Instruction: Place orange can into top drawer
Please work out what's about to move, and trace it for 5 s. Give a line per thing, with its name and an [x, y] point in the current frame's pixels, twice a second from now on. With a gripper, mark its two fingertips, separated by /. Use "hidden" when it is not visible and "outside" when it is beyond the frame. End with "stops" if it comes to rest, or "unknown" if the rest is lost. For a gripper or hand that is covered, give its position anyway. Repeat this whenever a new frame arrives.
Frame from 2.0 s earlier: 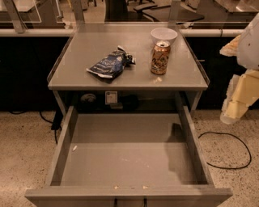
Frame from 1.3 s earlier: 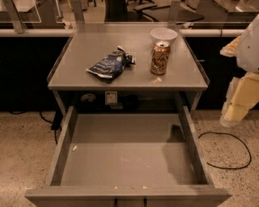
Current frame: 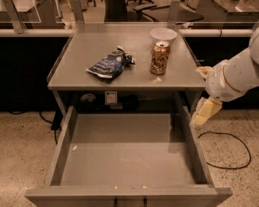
robot gripper with yellow fingers: [193, 125]/[197, 70] [183, 115]/[189, 66] [183, 109]/[187, 59] [183, 90]/[189, 40] [184, 71]/[191, 20] [179, 60]/[188, 9] [162, 63]/[173, 16] [155, 69]/[166, 24] [151, 72]/[163, 28] [146, 71]/[162, 28] [142, 70]/[163, 29]

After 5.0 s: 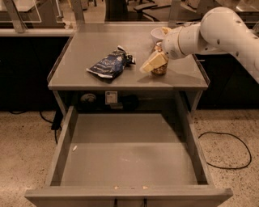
orange can: [160, 58] [158, 57] [150, 58] [158, 62] stops
robot gripper with yellow fingers: [142, 70]/[163, 29] [149, 73]/[168, 30] [151, 72]/[169, 30] [155, 70]/[171, 28] [155, 73]/[169, 32] [155, 77]/[166, 37] [155, 80]/[163, 42] [149, 79]/[156, 43] [144, 76]/[151, 45] [144, 71]/[147, 52] [143, 69]/[146, 54]

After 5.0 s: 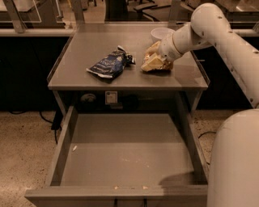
orange can: [158, 61] [159, 59] [160, 51] [165, 37] [172, 30] [178, 27] [183, 26] [186, 28] [189, 33] [191, 48] [188, 56]
robot gripper with yellow fingers: [143, 69]/[146, 54] [144, 66]/[146, 51] [144, 59]/[146, 43] [150, 47]/[150, 28] [156, 40]/[155, 20] [161, 37]/[160, 15] [164, 36]/[164, 13] [165, 42]/[164, 14] [166, 49]/[166, 19] [170, 67]/[169, 35] [168, 74]/[167, 43]

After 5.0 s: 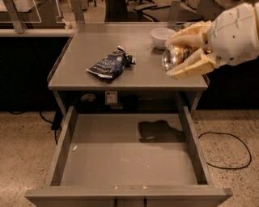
orange can: [188, 56] [179, 77] [169, 94] [159, 108] [153, 120] [147, 131] [138, 143] [135, 146] [137, 148] [139, 150] [141, 151]
robot gripper with yellow fingers: [168, 74]/[167, 43] [162, 94]/[160, 65] [153, 110]/[152, 82] [145, 124]/[144, 97] [140, 135]/[139, 109] [135, 147]/[134, 121] [127, 157]/[126, 133] [123, 159]/[123, 136] [125, 160]/[125, 138] [127, 162]/[127, 140] [128, 163]/[129, 142]

